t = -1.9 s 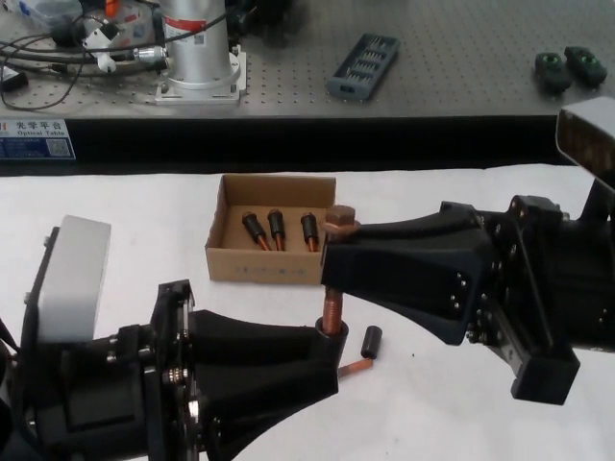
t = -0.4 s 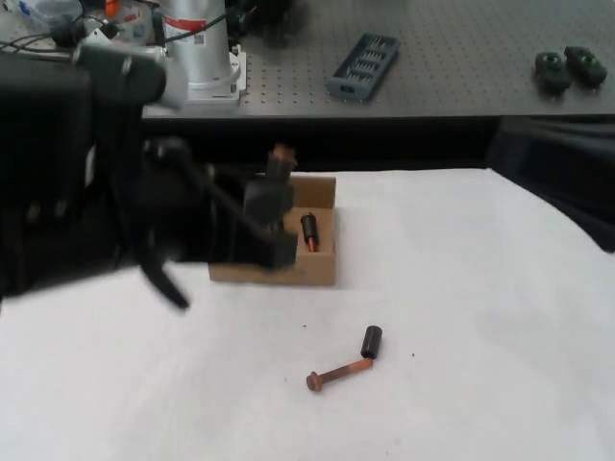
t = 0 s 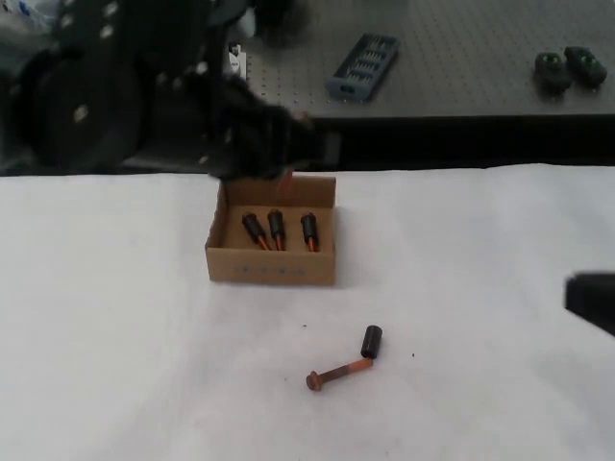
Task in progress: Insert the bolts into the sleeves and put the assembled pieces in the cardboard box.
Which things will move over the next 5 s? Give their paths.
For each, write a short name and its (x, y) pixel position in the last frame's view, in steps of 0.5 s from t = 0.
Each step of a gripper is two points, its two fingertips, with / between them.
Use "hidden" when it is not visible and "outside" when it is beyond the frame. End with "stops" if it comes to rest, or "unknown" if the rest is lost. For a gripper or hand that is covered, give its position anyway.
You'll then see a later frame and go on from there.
copper bolt: (293, 156) (295, 154) (286, 181) (282, 210) (287, 225) (294, 236) (308, 240) stops
black sleeve: (297, 142) (298, 143) (288, 170) (283, 199) (288, 216) (295, 231) (308, 237) stops
bolt with black sleeve: (310, 232) (310, 232) (310, 232) (310, 232) (310, 232) (313, 233) (325, 233) stops
robot's left gripper: (312, 76)/(329, 78) (324, 92)/(339, 92) (287, 138)/(300, 139) (300, 173)/(312, 171) (312, 178)/(324, 175) (309, 193)/(325, 189) (307, 187)/(329, 181) (285, 49)/(289, 48) (211, 172)/(214, 172) (157, 200)/(160, 200) (99, 203)/(103, 203)
robot's right gripper: (581, 281)/(584, 280) outside outside outside outside outside outside (603, 296)/(607, 295) (504, 278)/(507, 279) (367, 330)/(368, 329) (327, 340)/(331, 317)

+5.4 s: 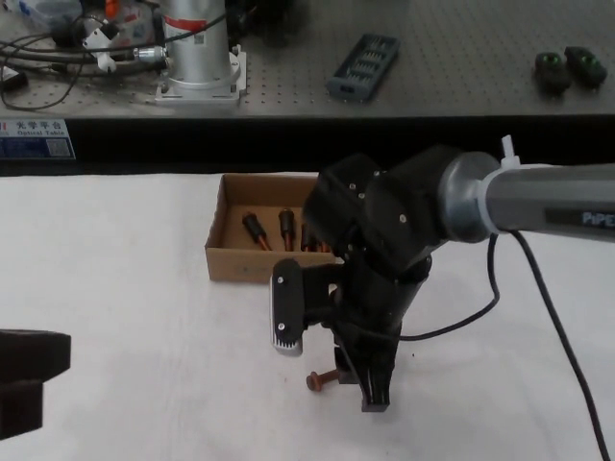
copper bolt: (338, 374) (338, 374) (339, 376) (327, 374) (321, 323) (432, 300) hidden hidden hidden hidden hidden
robot's left gripper: (52, 255)/(56, 256) (44, 274)/(48, 275) (44, 274)/(48, 275) (44, 274)/(48, 275) (78, 288)/(81, 289) (223, 269)/(235, 274) (348, 258)/(379, 268) (377, 227)/(406, 236) (383, 265)/(408, 273) (397, 285)/(423, 296) (394, 304)/(419, 314)
robot's right gripper: (349, 378)/(347, 346) (332, 397)/(326, 365) (332, 396)/(328, 375) (328, 391)/(329, 383) (277, 295)/(283, 291) (431, 294)/(438, 290) outside outside outside stops

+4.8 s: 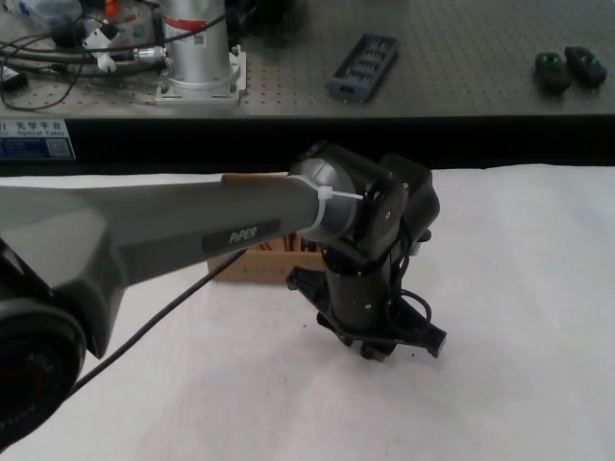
copper bolt: hidden hidden hidden hidden (591, 164) (475, 200) (375, 235) (354, 235) (352, 236) (350, 233) (330, 231)
black sleeve: (371, 343) (371, 343) (375, 307) (379, 271) (375, 274) (356, 350) (353, 364) (350, 346) (346, 333) (346, 317) (328, 284)
robot's left gripper: (395, 301)/(420, 311) (395, 304)/(420, 313) (423, 286)/(438, 290) (428, 137)/(446, 141) (398, 210)/(416, 220) (349, 306)/(360, 332) (353, 312)/(363, 341) (347, 286)/(358, 315) (339, 268)/(351, 294) (332, 244)/(344, 272) (315, 206)/(329, 233)
robot's right gripper: outside outside outside outside outside (482, 137)/(484, 135) (359, 199)/(363, 195) (355, 189)/(359, 184) (354, 192)/(357, 188) (352, 190)/(355, 186) (346, 198)/(353, 187)

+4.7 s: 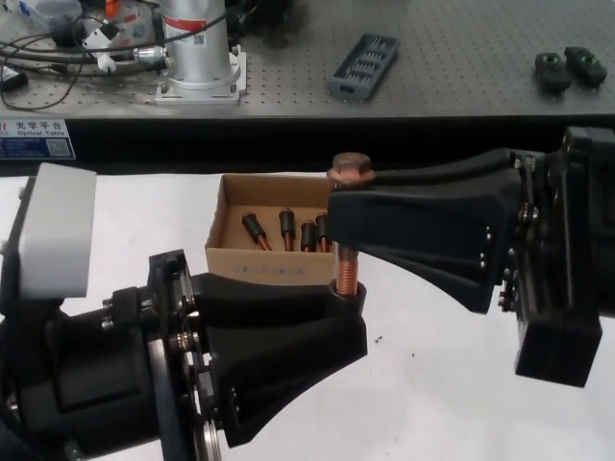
copper bolt: (349, 230) (317, 231) (285, 232) (291, 181) (300, 162) (295, 176) (286, 196) (277, 216) (276, 223) (277, 227) (278, 230)
black sleeve: (347, 310) (316, 267) (284, 223) (293, 167) (303, 147) (297, 163) (287, 183) (278, 204) (276, 213) (276, 218) (277, 223)
robot's left gripper: (331, 241)/(344, 270) (308, 195)/(323, 221) (261, 140)/(280, 156) (279, 101)/(299, 106) (322, 91)/(338, 91) (293, 117)/(307, 116) (278, 132)/(291, 131) (283, 163)/(295, 162) (289, 180)/(301, 178) (288, 182)/(307, 177) (294, 41)/(294, 41)
robot's right gripper: (352, 188)/(356, 184) (340, 218)/(354, 188) (406, 187)/(435, 160) (598, 215)/(603, 212) outside outside outside outside outside outside outside

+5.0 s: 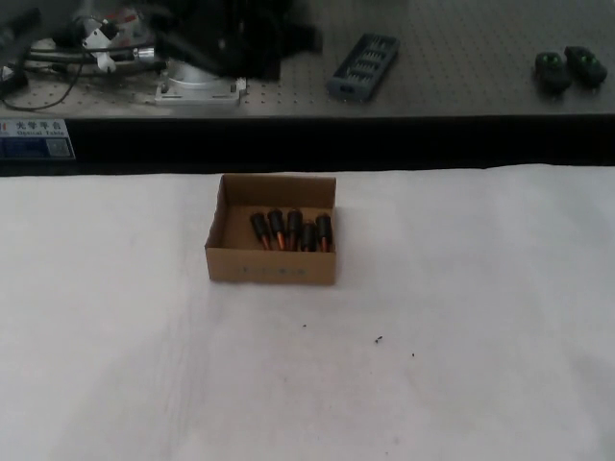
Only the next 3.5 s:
robot's left gripper: (294, 41)/(294, 41) outside (45, 137)/(46, 137) outside (1, 410)/(2, 410) outside stops

